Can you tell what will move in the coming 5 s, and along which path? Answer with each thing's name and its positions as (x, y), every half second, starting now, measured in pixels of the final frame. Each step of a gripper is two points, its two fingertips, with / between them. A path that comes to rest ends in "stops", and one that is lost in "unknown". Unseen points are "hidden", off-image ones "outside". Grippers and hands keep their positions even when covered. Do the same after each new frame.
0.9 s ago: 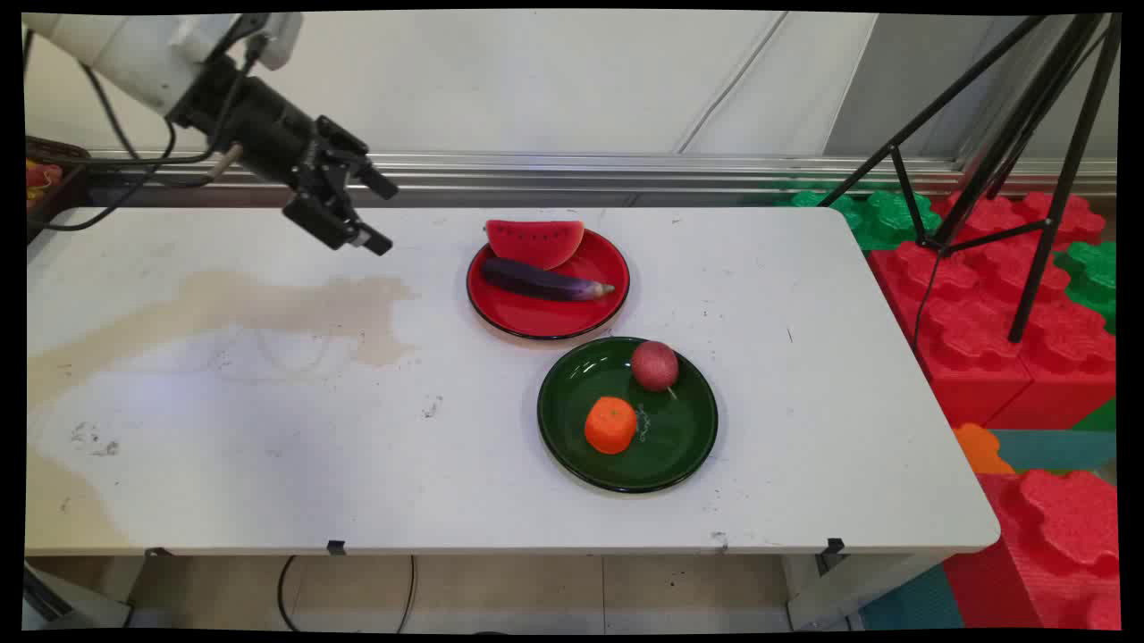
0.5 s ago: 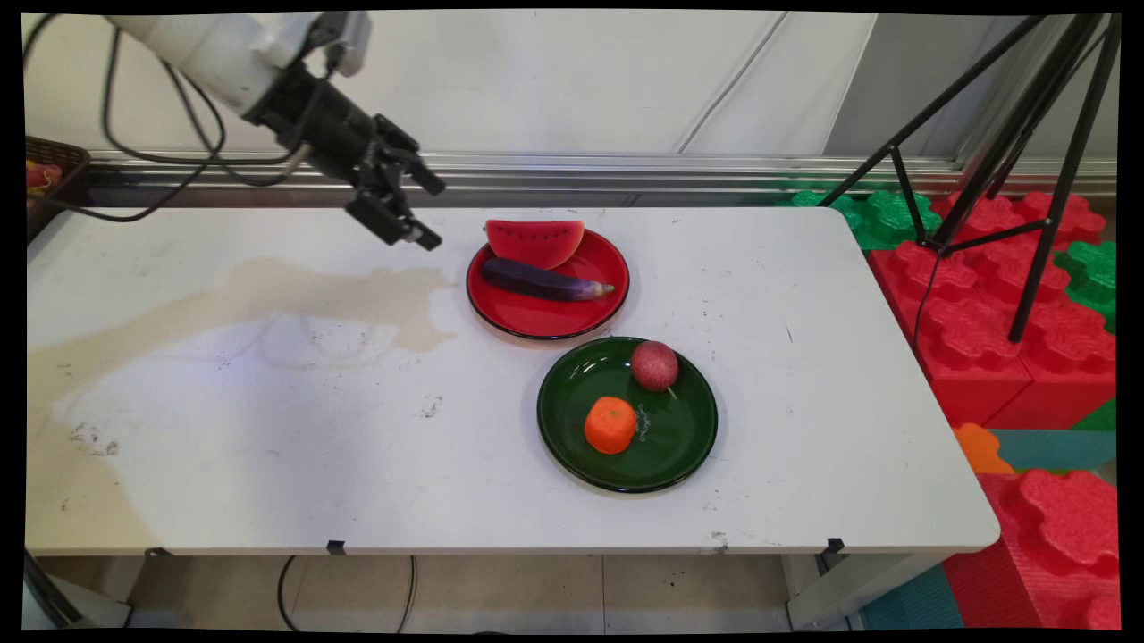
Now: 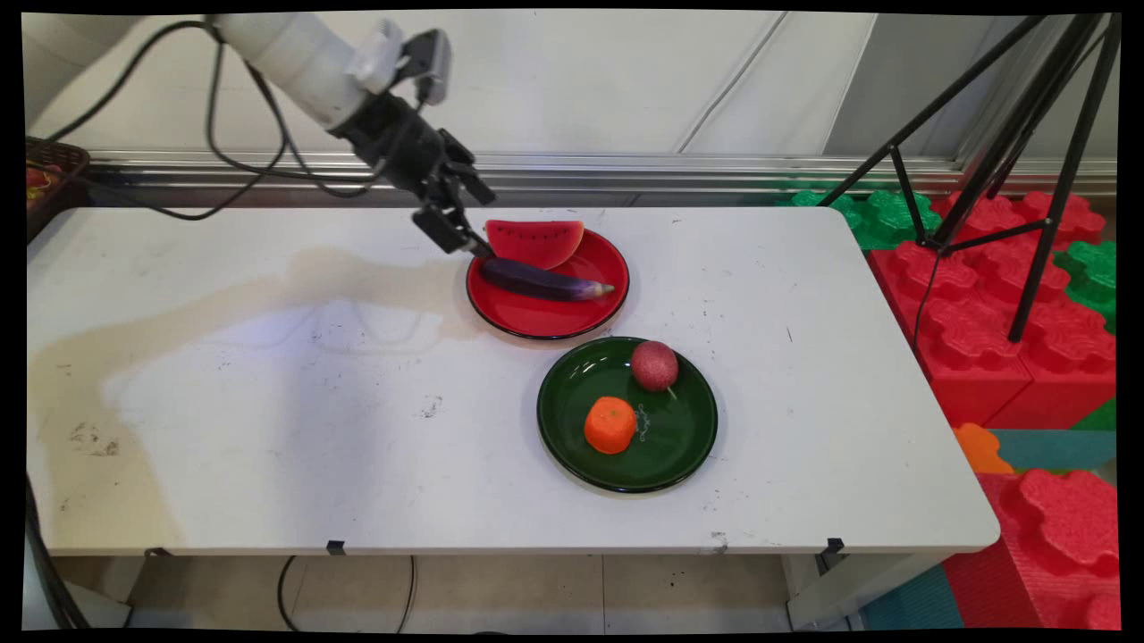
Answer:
purple eggplant: (543, 280) (543, 280) (543, 280) (543, 280) (543, 280) (544, 276) (545, 272) (545, 267) (538, 246) (513, 230) (469, 236)
black two-finger gripper: (488, 255)/(492, 198) (511, 270)/(527, 223) (526, 289)/(542, 246) (533, 306)/(544, 261) (538, 307)/(547, 266) (542, 297)/(549, 264) (545, 288)/(551, 261) (548, 277)/(552, 258) (539, 255)/(543, 236) (517, 241)/(520, 221) (473, 246)/(477, 227)

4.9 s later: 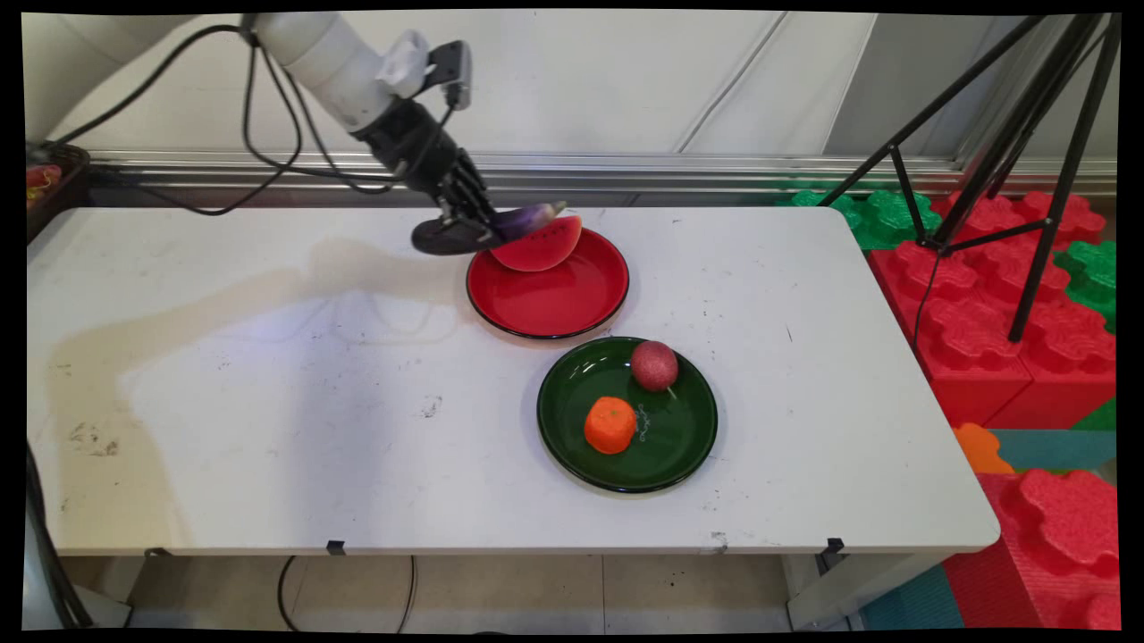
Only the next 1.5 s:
purple eggplant: (486, 229) (423, 256) (385, 288) (368, 318)
black two-finger gripper: (490, 239)/(493, 220) (428, 266)/(432, 247) (393, 297)/(397, 278) (379, 329)/(383, 307)

